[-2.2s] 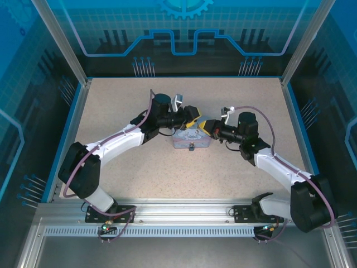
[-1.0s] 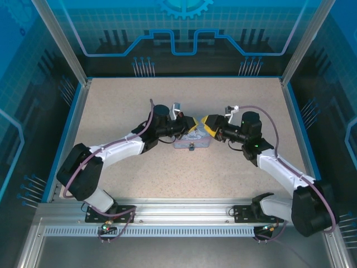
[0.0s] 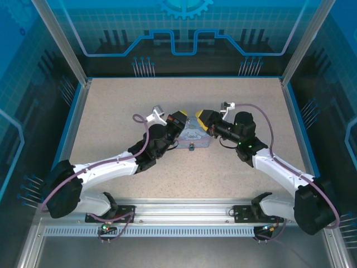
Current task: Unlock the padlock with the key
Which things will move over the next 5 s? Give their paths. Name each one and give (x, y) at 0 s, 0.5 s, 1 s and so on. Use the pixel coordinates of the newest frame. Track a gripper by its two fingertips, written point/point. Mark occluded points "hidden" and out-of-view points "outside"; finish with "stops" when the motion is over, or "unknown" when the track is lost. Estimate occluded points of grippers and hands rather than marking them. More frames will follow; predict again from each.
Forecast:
robot's left gripper: (185, 113)/(185, 112) (183, 111)/(183, 111) (184, 110)/(184, 110) (183, 110)/(183, 110) (182, 110)/(182, 110) (183, 112)/(185, 108) (177, 115)/(180, 106) (184, 122)/(187, 112) (190, 125)/(192, 119) (190, 123)/(191, 122) (190, 120)/(190, 120)
robot's right gripper: (197, 114)/(198, 119) (191, 114)/(192, 118) (189, 115)/(190, 118) (188, 114)/(188, 117) (188, 115)/(188, 115) (187, 116)/(187, 116) (193, 118)/(194, 118) (194, 121)/(195, 121) (194, 123)/(194, 123) (194, 122)/(195, 123) (206, 115)/(209, 120)

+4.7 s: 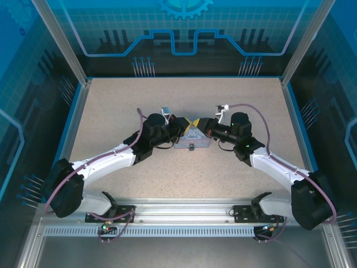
small keys on a ring: (192, 125) (193, 119) (197, 116) (197, 117) (197, 118) (197, 120) (198, 121) (198, 121) stops
robot's left gripper: (190, 123)/(190, 123) (191, 117)/(191, 117) (194, 113)/(194, 113) (196, 114)/(196, 114) (196, 114)/(196, 114) (197, 115)/(199, 112) (194, 113)/(195, 112) (194, 114)/(195, 112) (194, 116)/(196, 112) (195, 120)/(197, 115) (195, 119)/(197, 115)
robot's right gripper: (194, 122)/(195, 123) (205, 115)/(207, 119) (201, 111)/(202, 114) (198, 113)/(198, 115) (198, 115)/(199, 116) (199, 118)/(199, 118) (198, 119)/(198, 119) (199, 120)/(199, 120) (202, 118)/(202, 118) stops

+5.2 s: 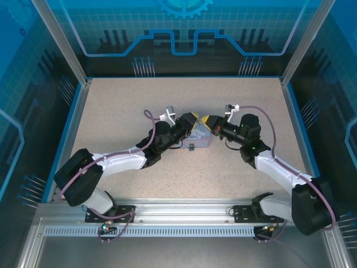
small keys on a ring: (200, 122) (199, 122) (201, 121) (203, 123) (204, 124) (205, 124) (204, 125) (206, 127) (207, 130) (209, 133) (210, 132)
robot's left gripper: (196, 120)/(197, 116) (197, 117)/(197, 117) (198, 116)/(198, 116) (203, 118)/(203, 118) (204, 119)/(204, 119) (205, 119)/(205, 118) (205, 119)/(205, 119) (205, 118)/(205, 118) (202, 120)/(206, 114) (191, 127)/(196, 119) (184, 152)/(195, 149)
robot's right gripper: (202, 119)/(203, 119) (203, 120)/(203, 121) (206, 122)/(208, 125) (206, 122)/(208, 125) (208, 123)/(210, 125) (206, 124)/(207, 125) (206, 123)/(207, 124) (206, 122)/(206, 122) (207, 125)/(207, 125) (210, 131)/(210, 132) (212, 131)/(212, 131)

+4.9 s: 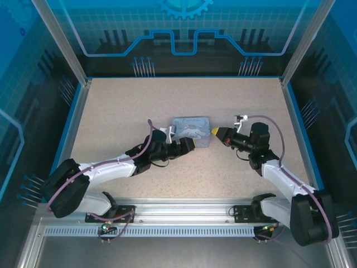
blue and pink tin box: (191, 133) (191, 133) (192, 131) (194, 129) (195, 127) (197, 125) (197, 125) (197, 125) (197, 125) (197, 126) (196, 127)
small keys on a ring: (211, 133) (208, 124) (202, 124) (200, 125) (201, 125) (201, 125) (201, 125) (201, 125) (201, 125) (205, 132) (208, 139)
robot's left gripper: (185, 149)/(195, 144) (183, 158)/(195, 157) (183, 151)/(195, 154) (193, 143)/(203, 145) (194, 141)/(203, 140) (198, 140)/(206, 140) (201, 140)/(207, 139) (199, 141)/(205, 139) (198, 142)/(203, 140) (202, 140)/(202, 140) (197, 141)/(198, 141)
robot's right gripper: (213, 131)/(213, 131) (209, 121)/(209, 121) (201, 122)/(201, 122) (201, 123)/(201, 123) (201, 123)/(201, 123) (201, 122)/(201, 123) (201, 122)/(201, 123) (201, 122)/(201, 122) (201, 122)/(201, 123) (202, 122)/(202, 122) (212, 117)/(212, 117)

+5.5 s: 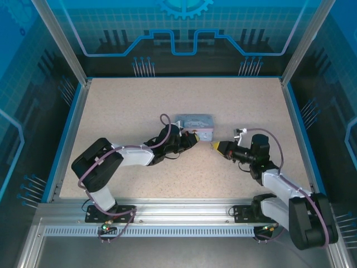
small keys on a ring: (212, 146) (209, 153) (205, 150) (204, 147) (203, 143) (202, 142) stops
robot's right gripper: (214, 145)/(214, 145) (210, 152)/(210, 152) (208, 149)/(208, 149) (206, 145)/(206, 146) (206, 142)/(206, 142) (205, 141)/(205, 141) stops

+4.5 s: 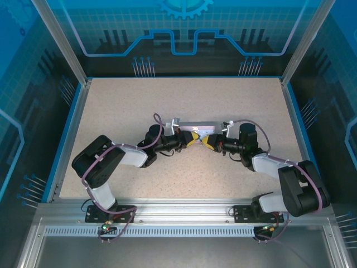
blue and pink tin box: (196, 132) (196, 132) (196, 132) (196, 131) (195, 131) (195, 130) (194, 129) (194, 127) (194, 125) stops
small keys on a ring: (200, 142) (200, 141) (200, 141) (199, 140) (200, 140) (201, 139) (200, 139) (200, 138) (200, 137) stops
robot's right gripper: (203, 140)/(203, 141) (203, 140)/(203, 140) (203, 139)/(203, 139) (202, 138)/(202, 138) (203, 137)/(203, 137) (203, 137)/(203, 137) (203, 136)/(203, 137) (203, 137)/(203, 137) (202, 135)/(202, 135) stops

